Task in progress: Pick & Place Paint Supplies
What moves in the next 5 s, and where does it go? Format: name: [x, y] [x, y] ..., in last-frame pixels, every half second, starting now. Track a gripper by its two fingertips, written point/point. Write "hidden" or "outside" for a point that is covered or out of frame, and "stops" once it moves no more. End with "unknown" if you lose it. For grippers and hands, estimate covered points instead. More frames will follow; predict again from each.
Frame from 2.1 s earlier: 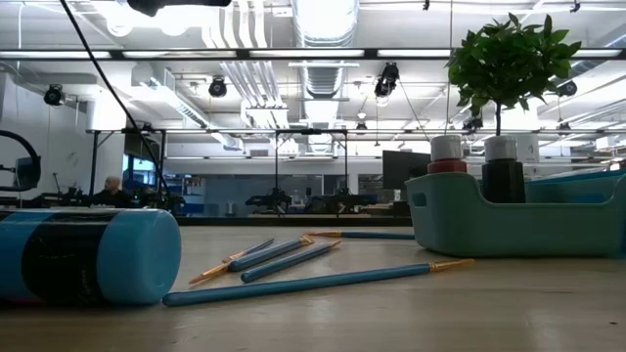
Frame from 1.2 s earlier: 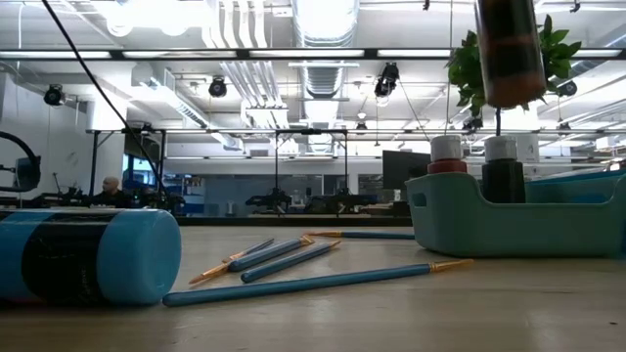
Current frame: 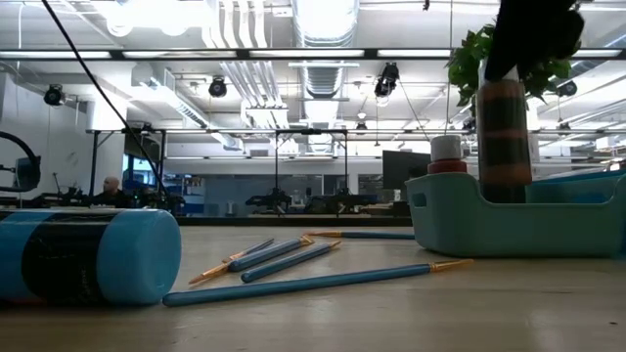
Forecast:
orange paint bottle: [502, 125] [487, 137] [486, 154] [472, 162] [474, 170] [475, 184] [477, 187] stops
robot's left gripper: outside outside outside outside outside outside outside outside outside [144, 14]/outside [59, 186]/outside
robot's right gripper: [488, 85]/[490, 94] [474, 92]/[477, 102] [473, 111]/[475, 120] [457, 125]/[458, 131] [459, 130]/[460, 135] [464, 148]/[464, 152] [468, 148]/[467, 155] [459, 112]/[460, 125] outside/[464, 18] outside outside

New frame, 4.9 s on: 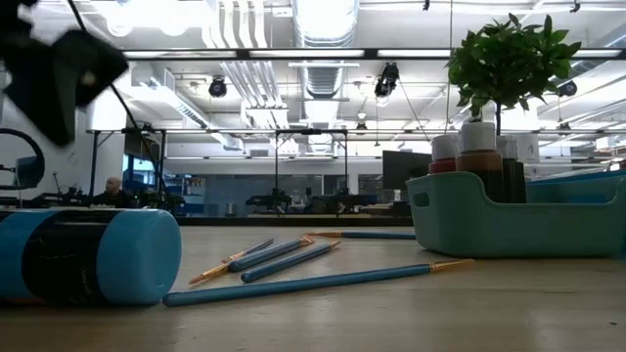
blue paint bottle: [61, 257] [61, 257] [61, 257] [61, 257] [61, 257] [76, 246] [139, 120] [202, 41] [223, 0] [227, 0] [230, 0]
blue paintbrush: [291, 260] [291, 260] [291, 260] [291, 260] [291, 260] [291, 260] [291, 260] [291, 260] [289, 260] [280, 260] [273, 260]
robot's left gripper: [68, 149]/outside outside outside outside outside [16, 261]/outside [97, 159]/[48, 154] [163, 113]/[131, 105] [197, 16]/outside [198, 9]/outside [200, 3]/outside

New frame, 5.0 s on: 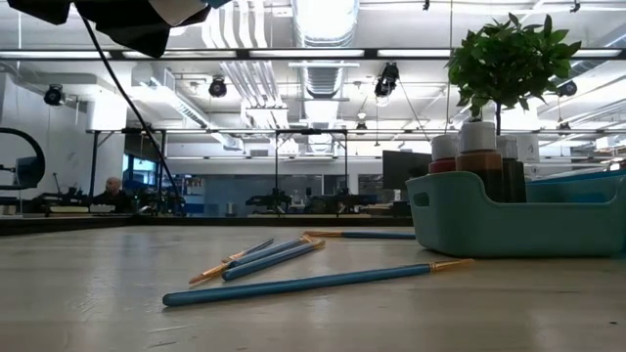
robot's left gripper: [200, 3]/outside [210, 43]/[171, 28] [194, 24]/[171, 33] outside outside outside outside outside outside outside outside

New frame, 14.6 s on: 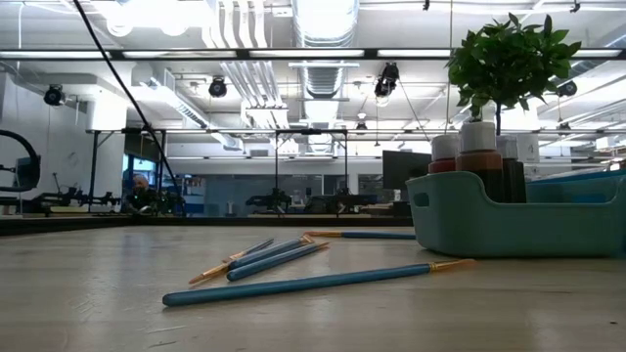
blue paint bottle: hidden hidden hidden hidden hidden [279, 108] [296, 141] [312, 173] [321, 186] stops
robot's left gripper: outside outside outside outside outside [322, 58]/[302, 40] [350, 108]/[330, 95] [354, 115]/[330, 100] [364, 96]/[339, 82] outside outside

